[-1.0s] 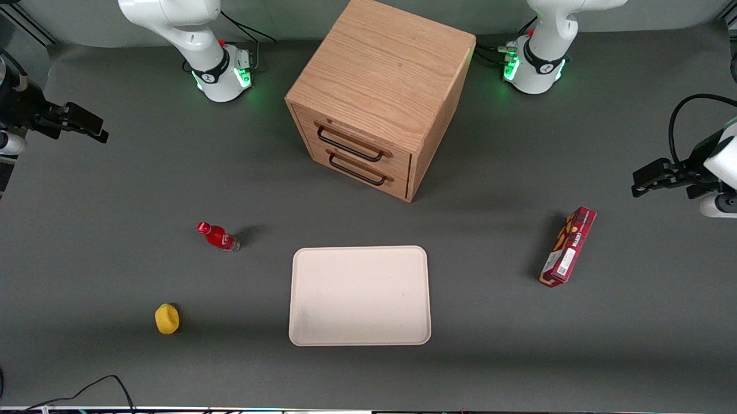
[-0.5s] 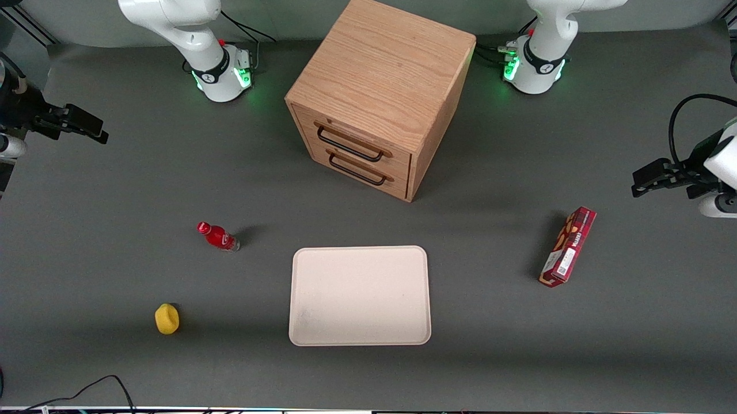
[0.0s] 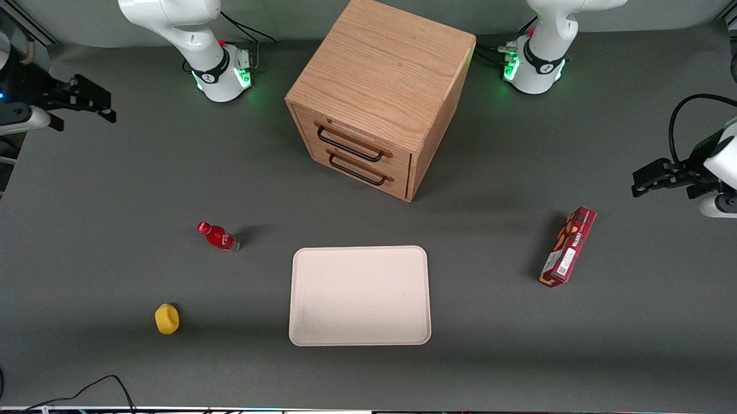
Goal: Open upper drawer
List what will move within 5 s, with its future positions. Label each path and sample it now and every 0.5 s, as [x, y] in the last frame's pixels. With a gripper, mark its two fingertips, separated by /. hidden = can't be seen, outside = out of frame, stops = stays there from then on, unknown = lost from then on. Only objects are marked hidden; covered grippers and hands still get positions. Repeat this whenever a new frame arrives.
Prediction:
wooden upper drawer with black handle: [374, 99] [374, 99] [374, 99] [374, 99] [374, 99] [374, 99] [370, 107] [360, 126] [350, 145] [342, 158] [332, 176]
gripper: [66, 128]/[113, 120] [161, 135]/[194, 102] [267, 163]/[282, 124] [310, 181]/[323, 147] [332, 182]/[344, 149] [341, 178]/[354, 146] [340, 190]/[354, 158] [328, 219]/[343, 188] [309, 233]/[326, 202] [299, 249]/[317, 218] [282, 268]/[300, 237]

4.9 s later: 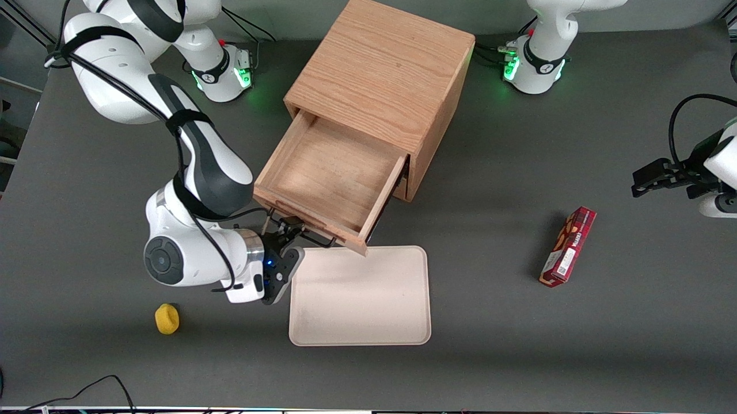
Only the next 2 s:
wooden upper drawer with black handle: [334, 173] [326, 187] stops
gripper: [288, 263]/[306, 232] [270, 276]/[288, 245] [265, 264]/[284, 228] [202, 192]/[238, 152] [97, 128]/[147, 116]

